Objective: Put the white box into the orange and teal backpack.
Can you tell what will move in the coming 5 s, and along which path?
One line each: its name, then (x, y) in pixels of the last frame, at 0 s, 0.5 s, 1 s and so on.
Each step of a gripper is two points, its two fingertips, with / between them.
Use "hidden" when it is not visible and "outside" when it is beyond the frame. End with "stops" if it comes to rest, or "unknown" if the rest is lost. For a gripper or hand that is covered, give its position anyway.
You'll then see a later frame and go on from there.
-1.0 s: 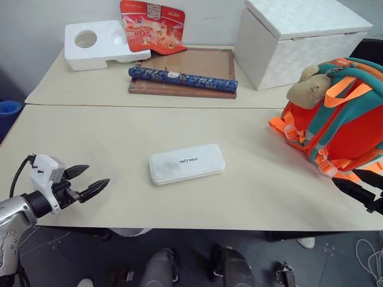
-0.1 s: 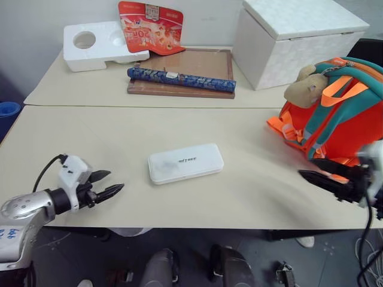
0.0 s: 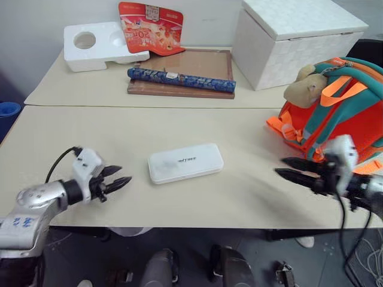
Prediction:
white plastic box: (186, 164) (186, 164) (189, 163) (190, 163) (190, 161) (189, 150) (189, 130) (192, 113) (180, 91) (167, 55) (189, 77)
orange and teal backpack: (339, 114) (339, 114) (336, 112) (336, 112) (336, 112) (336, 112) (336, 112) (332, 108) (329, 103) (284, 128) (270, 140)
beige plush keychain: (307, 89) (304, 88) (299, 87) (299, 87) (299, 87) (299, 87) (299, 87) (293, 84) (288, 77) (237, 119) (233, 137)
left gripper: (132, 178)/(122, 167) (142, 166)/(140, 164) (153, 158)/(151, 157) (155, 163)/(151, 162) (169, 160)/(162, 166) (180, 154)/(171, 161) (176, 138)/(168, 145) (178, 125)/(170, 132) (169, 106)/(162, 112) (155, 78)/(149, 82) (172, 102)/(166, 93)
right gripper: (274, 170)/(281, 160) (224, 153)/(226, 151) (226, 163)/(227, 161) (226, 164)/(228, 162) (226, 163)/(228, 161) (239, 162)/(243, 159) (273, 160)/(282, 153) (282, 129)/(290, 127) (275, 114)/(282, 114) (248, 163)/(255, 157) (255, 181)/(261, 174)

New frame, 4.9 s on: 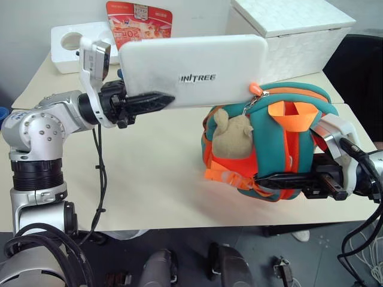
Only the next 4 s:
white plastic box: (193, 72) (177, 97) (218, 105) hidden hidden hidden hidden hidden hidden
orange and teal backpack: (270, 140) (271, 139) (275, 132) (269, 131) (263, 131) (261, 127) (261, 125) (260, 131) (265, 132)
beige plush keychain: (232, 136) (239, 143) (230, 131) (220, 135) (217, 134) (219, 126) (219, 121) (179, 122) (181, 150)
left gripper: (175, 97)/(168, 91) (160, 119)/(159, 103) (205, 124)/(205, 109) (224, 131)/(225, 115) (219, 136)/(220, 110) (221, 147)/(217, 113) (223, 141)/(220, 123) (178, 135)/(177, 123) (179, 163)/(180, 145)
right gripper: (254, 181)/(260, 174) (260, 182)/(264, 175) (242, 172)/(247, 166) (232, 170)/(238, 164) (231, 169)/(238, 163) (231, 163)/(237, 158) (232, 160)/(238, 156) (243, 165)/(248, 160) (251, 166)/(256, 161)

